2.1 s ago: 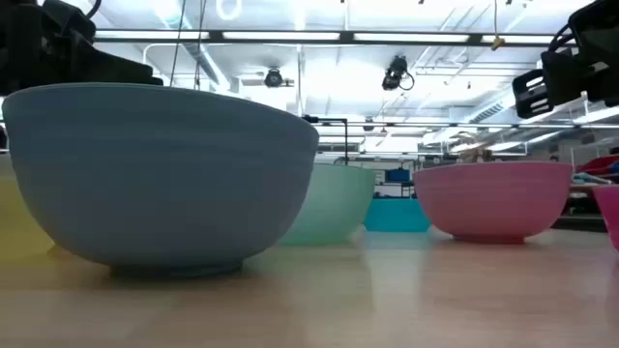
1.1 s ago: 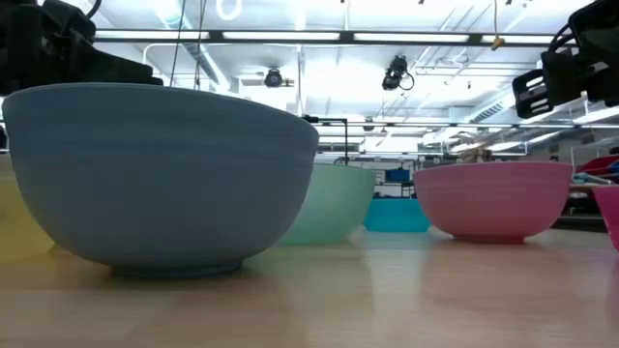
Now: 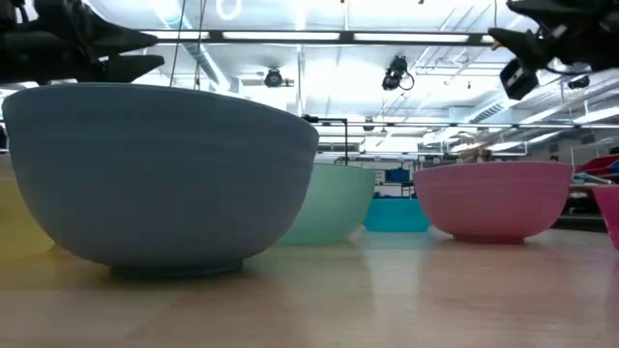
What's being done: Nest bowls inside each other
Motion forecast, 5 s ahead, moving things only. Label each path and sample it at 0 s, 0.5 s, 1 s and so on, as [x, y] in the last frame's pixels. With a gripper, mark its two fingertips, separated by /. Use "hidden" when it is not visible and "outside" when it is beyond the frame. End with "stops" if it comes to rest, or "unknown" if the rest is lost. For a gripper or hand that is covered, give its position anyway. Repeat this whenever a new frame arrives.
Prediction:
robot's left gripper: [163, 61]/[157, 42] [161, 50]/[153, 27] [169, 61]/[165, 40] [178, 64]/[186, 53] [175, 76]/[184, 69] [172, 81]/[181, 74] stops
robot's right gripper: [506, 8]/[489, 29] outside outside [388, 43]/[391, 55] [335, 110]/[345, 113] [319, 155]/[334, 160] [307, 187]/[323, 194] [303, 193]/[314, 199] [308, 194]/[308, 194] [305, 192]/[308, 194] [303, 188]/[303, 188]

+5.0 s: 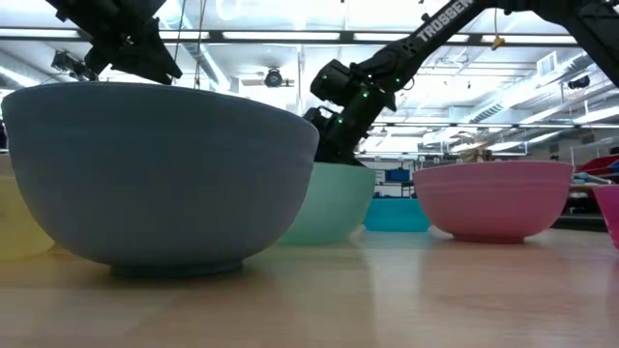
beige bowl: hidden hidden [296, 124] [301, 182] [302, 188] stops
pink bowl: [493, 201] [493, 201] [493, 201] [493, 201] [493, 201] [493, 201] [493, 201] [487, 198] [434, 138] [375, 127] [321, 167]
robot's left gripper: [171, 82]/[181, 76] [171, 81]/[182, 75] [171, 80]/[182, 74] [171, 81]/[182, 74] [167, 89]/[176, 83] [159, 99]/[164, 90] [160, 98]/[165, 90] [161, 97]/[168, 89] stops
robot's right gripper: [303, 188]/[303, 188] [290, 150]/[290, 150] [323, 117]/[323, 117] [320, 114]/[325, 121] [357, 115]/[364, 121] [452, 91]/[455, 101] [456, 145]/[461, 158] [464, 202]/[467, 208] [433, 103]/[433, 103] [322, 96]/[322, 96] [315, 62]/[317, 85]

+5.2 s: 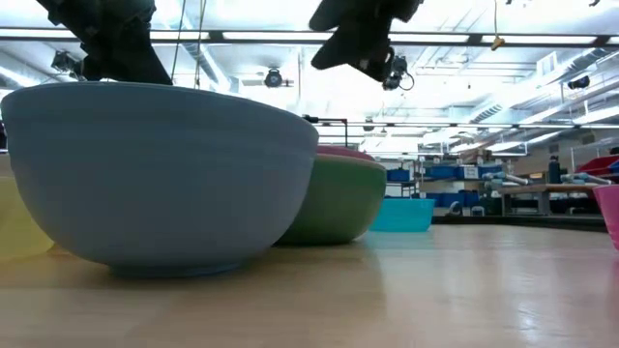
blue-gray bowl: [161, 178] [161, 178] [155, 176] [172, 175] [215, 171] [257, 167] [300, 163] [300, 163] [294, 167] [293, 168] [295, 162]
robot's left gripper: [164, 94]/[172, 86] [154, 96]/[159, 79] [161, 56]/[159, 26] [159, 77]/[156, 48] [167, 67]/[164, 37] outside [203, 15]/outside [177, 76]/[182, 59] [181, 78]/[187, 63] stops
robot's right gripper: [315, 30]/[316, 62] [347, 41]/[360, 78] [297, 125]/[330, 165] [279, 176]/[311, 204] [298, 78]/[299, 79] [340, 120]/[341, 120] [334, 122]/[344, 130] [327, 101]/[335, 106] [327, 129]/[334, 130] [269, 92]/[278, 98] [253, 142]/[264, 147]

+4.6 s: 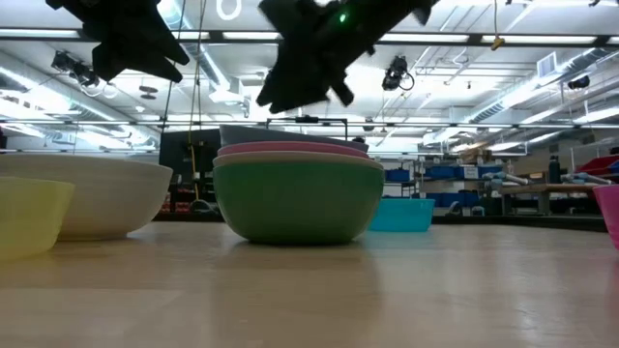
off-white bowl: [87, 197] [87, 197] [87, 197] [87, 197] [87, 197] [104, 197] [145, 157] [225, 92] [280, 125] [295, 149] [295, 149]
robot's left gripper: [181, 78]/[187, 62] [181, 78]/[187, 63] [121, 130]/[135, 120] [76, 153]/[91, 151] [67, 169]/[81, 171] [82, 182]/[87, 183] [116, 158]/[117, 158] [212, 63]/[212, 62] [253, 103]/[254, 102] [247, 94]/[259, 83] [266, 0]/outside
robot's right gripper: [259, 104]/[268, 111] [255, 117]/[265, 123] [353, 16]/[359, 24] [354, 31]/[360, 38] [349, 46]/[355, 53] [349, 47]/[355, 53] [354, 52]/[360, 58] [371, 64]/[376, 68] [392, 42]/[397, 46] [403, 49]/[408, 53] [330, 40]/[338, 48]

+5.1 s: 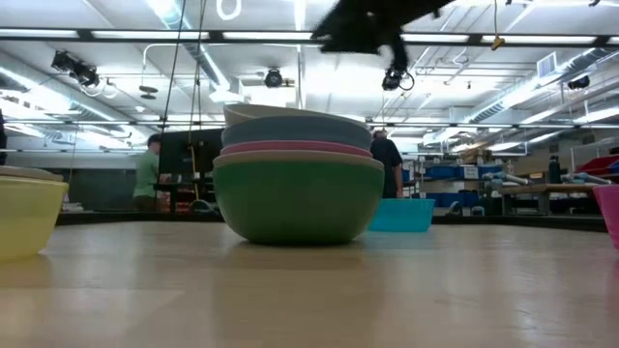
off-white bowl: [295, 149] [296, 146] [298, 136] stops
teal plastic container: [398, 215] [398, 215] [398, 215] [398, 215] [398, 215] [398, 215] [403, 204] [411, 189] hidden hidden hidden
robot's left gripper: outside outside outside [230, 11]/[239, 5] [188, 30]/[197, 27] [177, 55]/[186, 54] [179, 54]/[188, 53] [180, 53]/[189, 52] stops
robot's right gripper: [311, 36]/[318, 46] [276, 98]/[284, 106] [274, 74]/[281, 82] [329, 98]/[335, 101] [390, 145]/[398, 151] [391, 206]/[398, 206] [393, 227]/[394, 227] [386, 136]/[386, 136] [305, 39]/[305, 39] [310, 54]/[312, 71] [504, 52]/[501, 61]

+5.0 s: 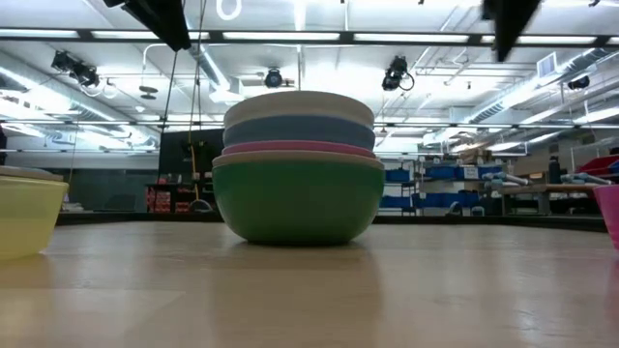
blue-gray bowl: [299, 160] [299, 160] [299, 160] [299, 160] [299, 160] [281, 165] [273, 166] [266, 166] stops
green bowl: [298, 202] [298, 202] [298, 202] [298, 202] [298, 202] [279, 202] [268, 202] [261, 202] stops
beige bowl: [298, 193] [298, 193] [298, 193] [298, 193] [298, 193] [279, 195] [268, 196] [261, 196] stops
pink bowl: [298, 181] [298, 181] [298, 181] [298, 181] [298, 181] [280, 183] [270, 182] [263, 180] stops
off-white bowl: [299, 139] [299, 139] [299, 139] [299, 139] [299, 139] [283, 145] [277, 148] [273, 149] stops
magenta plastic container: [617, 217] [617, 217] [617, 217] [617, 217] [556, 115] [367, 86] [309, 102] [288, 128] [279, 137] [274, 141] [273, 145]
robot's right gripper: [504, 52]/[501, 61] outside outside outside [544, 163]/[544, 163] [335, 104]/[335, 104] [299, 125]/[300, 126] [284, 115]/[286, 117] [317, 111]/[319, 113] [307, 115]/[310, 118] [262, 78]/[266, 82]

